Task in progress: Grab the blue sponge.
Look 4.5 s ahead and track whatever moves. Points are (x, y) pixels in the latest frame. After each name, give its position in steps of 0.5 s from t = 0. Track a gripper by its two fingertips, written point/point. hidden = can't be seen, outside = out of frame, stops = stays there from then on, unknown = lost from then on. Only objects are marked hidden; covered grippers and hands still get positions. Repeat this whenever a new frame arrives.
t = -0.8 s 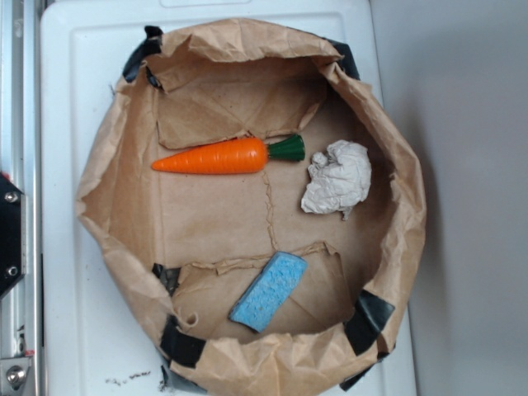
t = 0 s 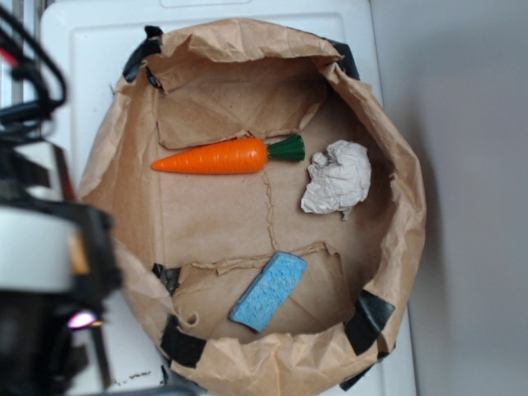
blue sponge: (268, 292) hidden hidden (268, 292) (268, 292) (268, 292) (268, 292) hidden (261, 218) (249, 185)
black robot gripper: (70, 318)/(87, 375) (187, 263)/(210, 317) (212, 230)/(238, 284) (217, 195)/(245, 248) (250, 192)/(283, 243) (263, 228)/(302, 275) (255, 268)/(295, 309) (250, 253)/(286, 287) (250, 217)/(281, 248) (236, 165)/(267, 200)

